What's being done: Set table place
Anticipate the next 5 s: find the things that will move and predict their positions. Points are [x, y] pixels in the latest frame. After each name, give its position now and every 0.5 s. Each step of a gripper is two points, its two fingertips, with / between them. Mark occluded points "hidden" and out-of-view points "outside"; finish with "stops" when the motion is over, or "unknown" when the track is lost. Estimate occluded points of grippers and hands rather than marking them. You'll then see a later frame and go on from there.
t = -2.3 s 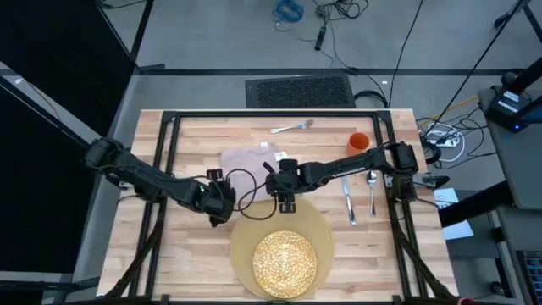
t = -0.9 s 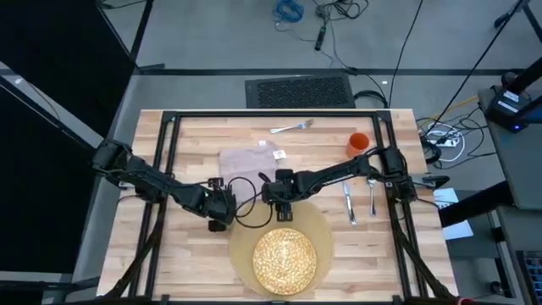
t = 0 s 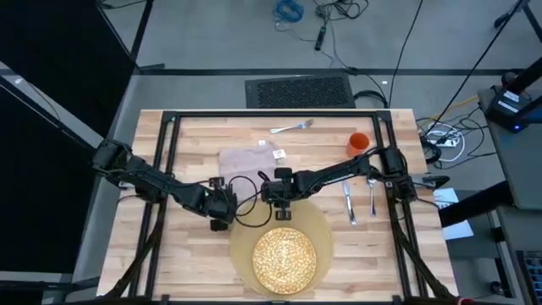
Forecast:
pale pink cloth napkin: [249, 174] [249, 174] [250, 175] [250, 176] [251, 179] [252, 184] [252, 190] [253, 191] [253, 191] [254, 192] [256, 196]
left gripper: [223, 197]/[224, 197] [222, 195]/[224, 194] [224, 187]/[225, 186] [225, 179]/[227, 178] [226, 174]/[228, 173] stops
right gripper: [275, 195]/[278, 196] [275, 195]/[278, 196] [276, 186]/[278, 187] [276, 178]/[278, 179] [275, 179]/[278, 179] [274, 185]/[276, 186] [272, 192]/[275, 193] [272, 189]/[275, 190] [272, 184]/[275, 185] [274, 180]/[277, 181] [278, 175]/[283, 177]

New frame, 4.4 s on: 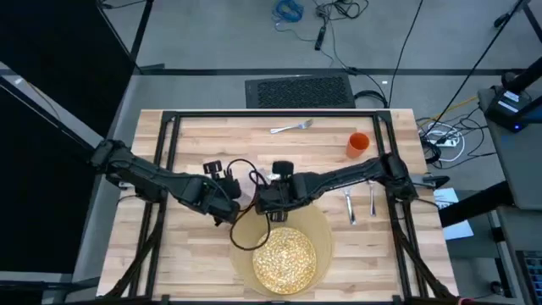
pale pink cloth napkin: [253, 191] [255, 195] [257, 198] [260, 192] [262, 186] stops
left gripper: [228, 169]/[230, 169] [227, 170]/[230, 169] [226, 170]/[229, 169] [229, 169]/[232, 167] [233, 167]/[236, 166] [236, 169]/[241, 167] [234, 175]/[247, 174] [234, 175]/[248, 174] [233, 173]/[247, 172] [246, 166]/[261, 167] [257, 164]/[272, 167]
right gripper: [273, 180]/[275, 181] [277, 176]/[282, 177] [282, 171]/[289, 174] [278, 169]/[287, 170] [274, 167]/[285, 167] [274, 168]/[286, 167] [276, 171]/[289, 170] [279, 166]/[292, 166] [286, 153]/[300, 154] [316, 144]/[330, 147] [335, 152]/[350, 156]

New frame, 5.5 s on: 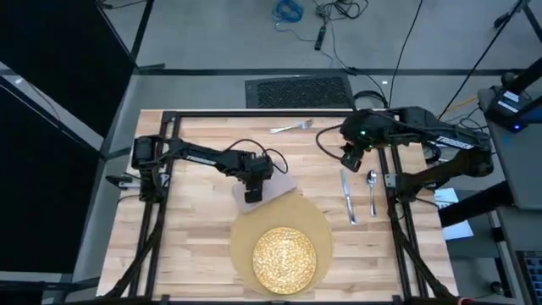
pale pink cloth napkin: [264, 185] [243, 192] [220, 220] [216, 236] [215, 248] [215, 258] [215, 258] [213, 258] stops
left gripper: [264, 170]/[268, 172] [242, 176]/[245, 178] [214, 201]/[217, 203] [207, 216]/[209, 219] [205, 229]/[207, 231] [203, 238]/[206, 238] [201, 233]/[212, 226] [203, 235]/[213, 228] [203, 235]/[209, 230] [204, 234]/[210, 230] [208, 234]/[215, 228]
right gripper: [346, 152]/[359, 158] [348, 153]/[361, 159] [347, 153]/[360, 159] [346, 157]/[358, 164] [345, 162]/[356, 169] [344, 165]/[354, 174] stops

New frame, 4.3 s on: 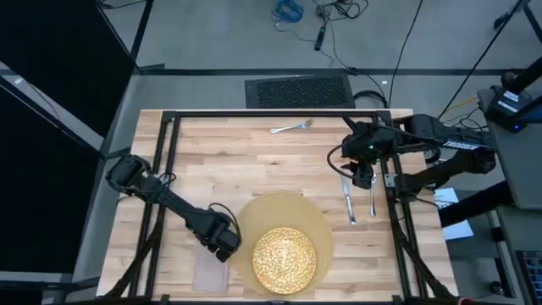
left gripper: [202, 235]/[207, 230] [206, 234]/[213, 229] [210, 233]/[219, 228] [235, 203]/[241, 195] [273, 153]/[274, 142] [275, 136]/[279, 127] [276, 124]/[284, 115] [277, 128]/[287, 120] [273, 130]/[282, 123] stops
right gripper: [344, 165]/[354, 174] [343, 166]/[353, 174] [342, 166]/[353, 175] [334, 170]/[340, 181] [319, 176]/[319, 191] [311, 159]/[308, 173] [306, 144]/[301, 157] [313, 141]/[308, 152] stops

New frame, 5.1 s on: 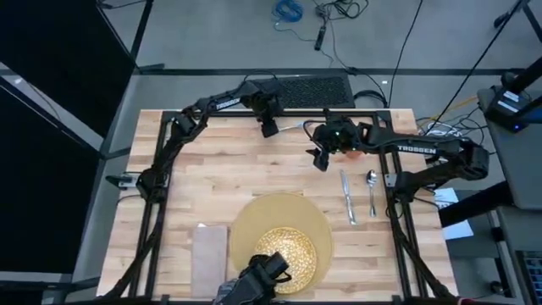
left gripper: [271, 131]/[279, 125] [273, 131]/[280, 124] [274, 131]/[282, 124] [266, 119]/[274, 112] [254, 103]/[263, 96] [251, 103]/[260, 96] [251, 103]/[260, 97] [251, 103]/[260, 97] [251, 103]/[260, 97] [251, 103]/[260, 97] [246, 104]/[256, 97]
right gripper: [311, 140]/[307, 152] [311, 140]/[306, 152] [311, 140]/[306, 152] [309, 129]/[308, 141] [305, 116]/[309, 128] [301, 117]/[306, 129] [300, 118]/[304, 129] [299, 122]/[302, 128] [300, 124]/[302, 127] [300, 120]/[302, 124] [305, 125]/[307, 128]

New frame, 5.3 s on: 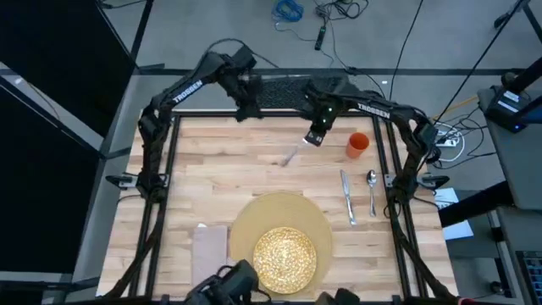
silver fork: [297, 148] [300, 146] [304, 147] [305, 148] [305, 148] [306, 148] [305, 146] [299, 142] [283, 139] [252, 153] [219, 189]
left gripper: [252, 118]/[263, 114] [275, 139]/[284, 133] [292, 150]/[296, 142] [300, 154]/[302, 144] [304, 155]/[305, 145] [306, 153]/[307, 146] [305, 149]/[307, 147] [300, 144]/[302, 143] [284, 141]/[285, 139] [251, 156]/[253, 153] [219, 193]/[220, 190]
right gripper: [306, 137]/[308, 140] [311, 134]/[314, 136] [315, 134]/[317, 136] [316, 134]/[318, 136] [316, 133]/[318, 136] [316, 133]/[319, 137] [316, 132]/[322, 139] [318, 129]/[329, 137] [331, 120]/[343, 127] [344, 114]/[357, 120] [344, 119]/[357, 125]

